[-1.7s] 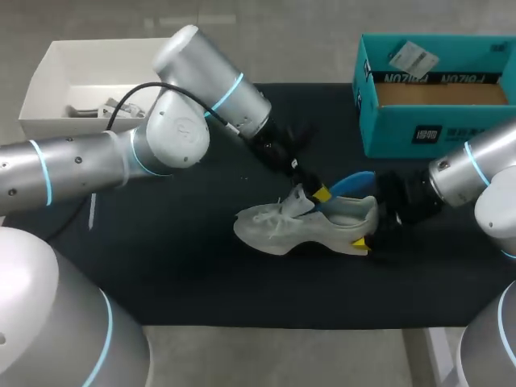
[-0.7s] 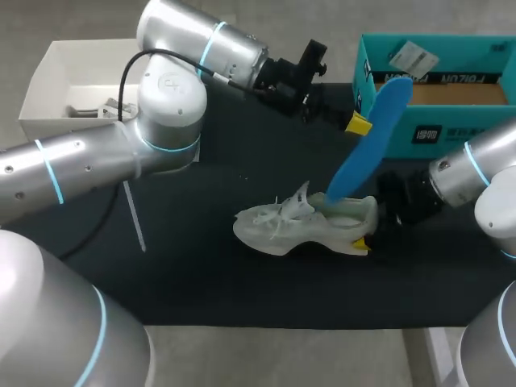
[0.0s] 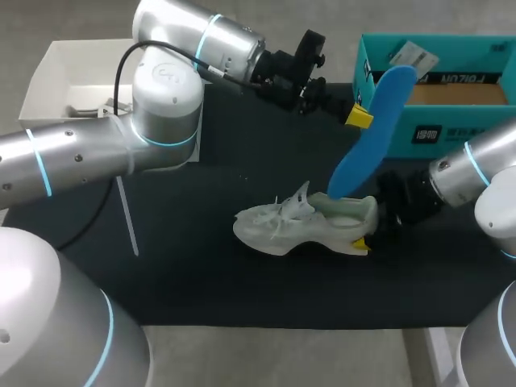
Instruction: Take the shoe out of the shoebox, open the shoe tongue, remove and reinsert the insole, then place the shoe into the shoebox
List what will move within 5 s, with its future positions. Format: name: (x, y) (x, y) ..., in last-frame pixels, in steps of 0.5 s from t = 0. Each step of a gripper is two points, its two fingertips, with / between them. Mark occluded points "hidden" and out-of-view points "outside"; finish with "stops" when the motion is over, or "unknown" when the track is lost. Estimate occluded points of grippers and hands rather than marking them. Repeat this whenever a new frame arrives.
blue and black insole: (373, 135) (369, 119) (365, 103) (347, 119) (355, 158) (346, 168) (332, 170) (318, 172) stops
robot's left gripper: (370, 122)/(370, 122) (373, 116)/(373, 116) (361, 78)/(361, 78) (326, 84)/(326, 84) (338, 133)/(338, 133) (325, 141)/(325, 141) (302, 143)/(302, 143) stops
robot's right gripper: (354, 247)/(352, 221) (354, 247)/(352, 221) (354, 247)/(352, 221) (355, 247)/(352, 221) (354, 247)/(352, 221) (354, 248)/(352, 221) (355, 248)/(352, 221) (354, 248)/(352, 221) (354, 250)/(352, 220) (355, 247)/(353, 217) (355, 237)/(355, 207)

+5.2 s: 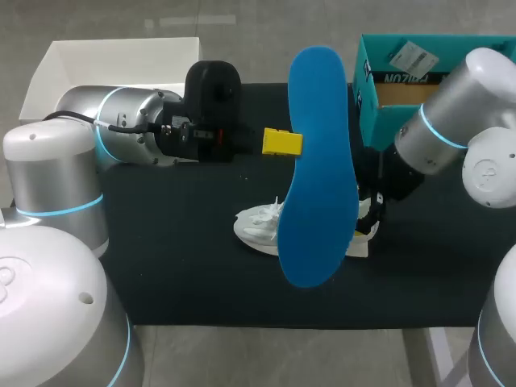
robot's right gripper: (353, 234)/(356, 203) (350, 232)/(354, 201) (350, 227)/(352, 195) (361, 227)/(359, 193) (360, 226)/(358, 193) (360, 226)/(358, 193) (356, 219)/(354, 185) (341, 213)/(340, 181) (326, 211)/(324, 193) (325, 209)/(325, 208) (325, 209)/(325, 208)

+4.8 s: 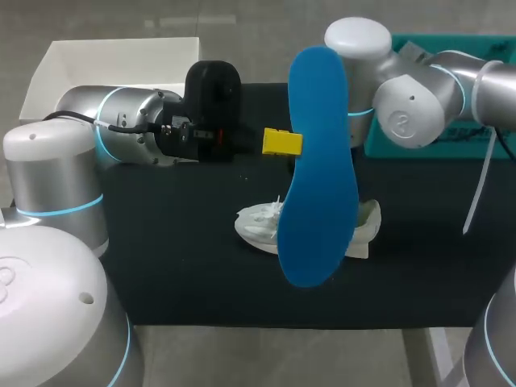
white sneaker: (308, 227) (298, 204) (288, 181) (294, 182) (296, 185) (300, 188) (301, 193) stops
robot's right gripper: (325, 209)/(325, 208) (325, 201)/(325, 199) (307, 182)/(308, 181) (303, 184)/(304, 184) (310, 186)/(312, 186) (311, 188)/(313, 188) (313, 195)/(315, 195) (297, 191)/(319, 192) (303, 189)/(335, 190) (298, 171)/(327, 180) (327, 127)/(343, 155)

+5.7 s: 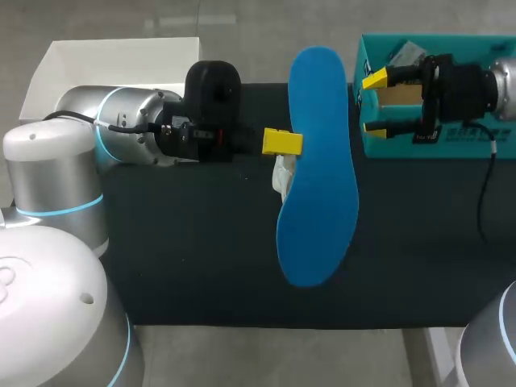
blue and black insole: (318, 172) (318, 172) (309, 167) (298, 132) (284, 110) (284, 114) (283, 107) (307, 117) (338, 115) (350, 117) (347, 130)
robot's left gripper: (301, 143)/(301, 143) (301, 143)/(301, 143) (295, 152)/(295, 152) (289, 130)/(289, 130) (270, 108)/(270, 108) (270, 110)/(270, 110) (265, 109)/(265, 109) (292, 125)/(292, 125) (325, 127)/(325, 127) (338, 125)/(338, 126) (327, 108)/(303, 135)
robot's right gripper: (362, 89)/(363, 128) (368, 78)/(367, 118) (368, 78)/(368, 118) (368, 78)/(368, 119) (368, 78)/(368, 118) (368, 78)/(367, 118) (367, 79)/(367, 118) (359, 69)/(361, 108) (346, 82)/(348, 100) (351, 93)/(351, 95) (346, 108)/(346, 110)

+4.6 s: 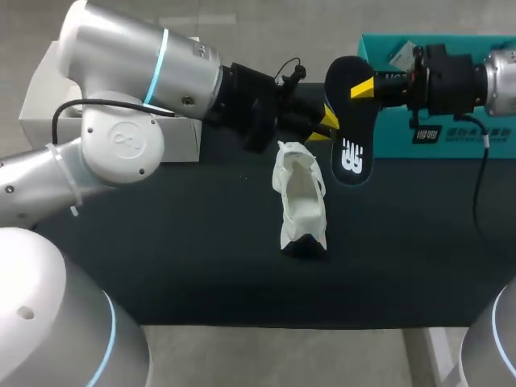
blue and black insole: (352, 118) (346, 133) (339, 132) (333, 132) (332, 132) (330, 133) (330, 133) (330, 132) (330, 132) (337, 123) (341, 115)
robot's left gripper: (337, 126)/(333, 131) (325, 99)/(294, 130) (330, 66)/(284, 93) (338, 55)/(286, 69) (344, 54)/(291, 63) (348, 55)/(296, 65) (350, 56)/(297, 67) (351, 55)/(299, 69) (348, 46)/(299, 69) (312, 49)/(273, 80) (304, 58)/(277, 93)
robot's right gripper: (351, 94)/(351, 97) (343, 111)/(344, 113) (334, 113)/(334, 115) (329, 109)/(330, 111) (327, 111)/(328, 113) (327, 111)/(327, 113) (328, 111)/(328, 113) (327, 109)/(327, 112) (327, 109)/(327, 112) (335, 98)/(335, 100) (341, 92)/(341, 95)

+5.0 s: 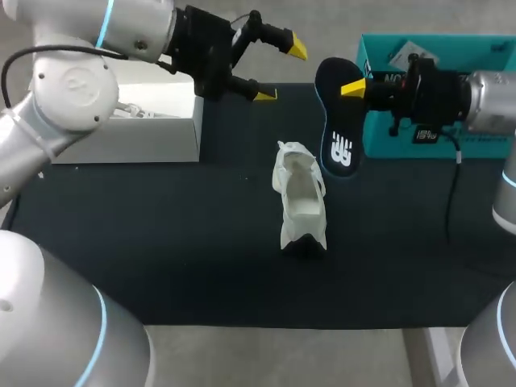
blue and black insole: (341, 115) (337, 110) (335, 110) (333, 110) (332, 112) (329, 117) (314, 131) (308, 135) (303, 145) (297, 148) (297, 151)
robot's left gripper: (304, 58)/(277, 93) (315, 66)/(302, 96) (323, 77)/(318, 94) (325, 79)/(323, 90) (325, 86)/(325, 87) (324, 90)/(324, 92) (308, 107)/(308, 108) (300, 111)/(300, 112) (295, 121)/(294, 123) (287, 124)/(287, 125) (288, 126)/(288, 127)
robot's right gripper: (341, 92)/(341, 95) (337, 86)/(337, 88) (334, 86)/(334, 88) (329, 86)/(328, 88) (330, 84)/(329, 87) (337, 81)/(335, 97) (363, 89)/(367, 128) (370, 100)/(386, 135) (399, 116)/(420, 146) (445, 108)/(465, 137) (448, 111)/(470, 137)

